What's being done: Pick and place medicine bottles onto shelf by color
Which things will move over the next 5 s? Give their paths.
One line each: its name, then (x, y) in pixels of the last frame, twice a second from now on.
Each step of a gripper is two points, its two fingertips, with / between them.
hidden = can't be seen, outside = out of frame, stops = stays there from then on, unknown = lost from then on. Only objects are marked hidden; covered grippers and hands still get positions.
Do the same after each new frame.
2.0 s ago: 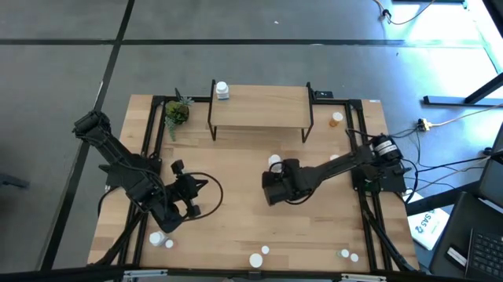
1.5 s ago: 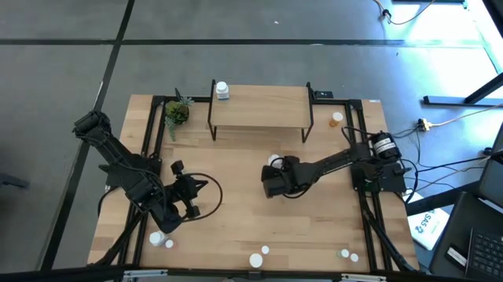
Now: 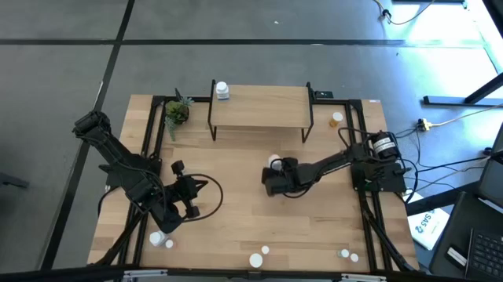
robot's left gripper: (208, 182)/(208, 182) (208, 182)/(208, 182) (207, 185)/(207, 185) (207, 186)/(207, 188) (210, 172)/(212, 179) (212, 164)/(214, 171) (213, 171)/(214, 178) (222, 180)/(221, 187) stops
robot's right gripper: (275, 178)/(283, 179) (275, 178)/(283, 179) (278, 179)/(283, 179) (275, 183)/(280, 181) (265, 179)/(269, 176) (253, 179)/(255, 174) (237, 181)/(239, 175) stops

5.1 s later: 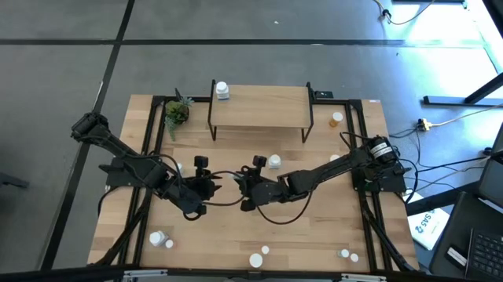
robot's left gripper: (222, 179)/(221, 186) (221, 181)/(220, 188) (219, 182)/(216, 188) (217, 180)/(215, 186) (219, 177)/(214, 185) (220, 172)/(216, 181) (220, 172)/(216, 181) (220, 174)/(217, 185) (228, 172)/(226, 183) (231, 171)/(229, 183) (233, 174)/(231, 185)

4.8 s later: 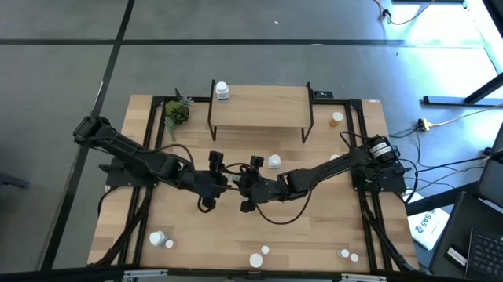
robot's left gripper: (233, 174)/(231, 185) (233, 174)/(231, 185) (233, 174)/(231, 185) (233, 172)/(232, 183) (233, 174)/(232, 183) (233, 175)/(232, 181) (233, 176)/(232, 181) (231, 175)/(230, 180) (228, 149)/(228, 155) (215, 126)/(216, 132) (209, 151)/(209, 157)
robot's right gripper: (233, 180)/(234, 174) (233, 180)/(234, 174) (233, 180)/(234, 174) (233, 180)/(234, 174) (233, 180)/(234, 174) (233, 180)/(234, 174) (233, 182)/(235, 172) (242, 182)/(244, 171) (255, 183)/(258, 172) (263, 180)/(265, 168) (262, 181)/(265, 170)

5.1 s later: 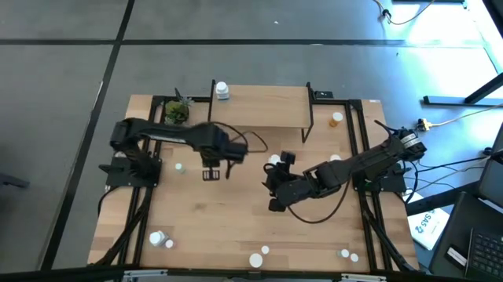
robot's left gripper: (212, 155)/(212, 160) (228, 174)/(227, 179) (236, 181)/(235, 187) (237, 182)/(236, 187) (238, 182)/(237, 187) (238, 182)/(237, 188) (239, 180)/(237, 190) (239, 178)/(237, 189) (231, 166)/(230, 177) (215, 167)/(214, 179) (207, 173)/(206, 185)
robot's right gripper: (263, 184)/(266, 172) (272, 191)/(273, 178) (273, 190)/(274, 178) (272, 191)/(273, 178) (272, 191)/(273, 179) (272, 191)/(273, 179) (272, 191)/(273, 179) (271, 191)/(273, 179) (270, 192)/(271, 179) (264, 194)/(266, 181) (263, 194)/(265, 181)

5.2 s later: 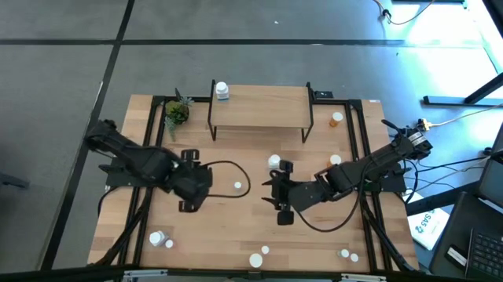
robot's left gripper: (202, 176)/(202, 189) (194, 185)/(194, 198) (192, 189)/(192, 202) stops
robot's right gripper: (262, 199)/(263, 186) (253, 193)/(252, 181) (242, 194)/(240, 182) (237, 191)/(236, 180) stops

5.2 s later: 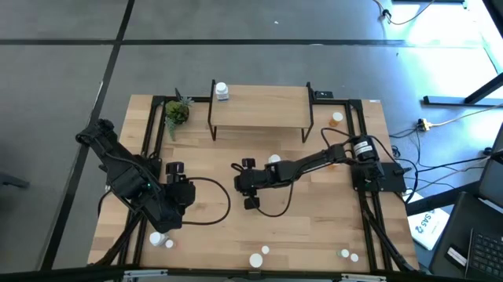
small white bottle with green label: hidden hidden (244, 153) (245, 127) (246, 101) (244, 97) (241, 98) stops
robot's left gripper: (192, 189)/(192, 203) (195, 184)/(196, 197) (196, 182)/(197, 195) (201, 171)/(204, 184) (201, 166)/(204, 179) (201, 157)/(205, 170) stops
robot's right gripper: (237, 188)/(237, 182) (237, 181)/(237, 174) (242, 154)/(244, 147) (244, 122)/(247, 116) (243, 99)/(247, 94) (242, 95)/(245, 89) (240, 96)/(244, 90) stops

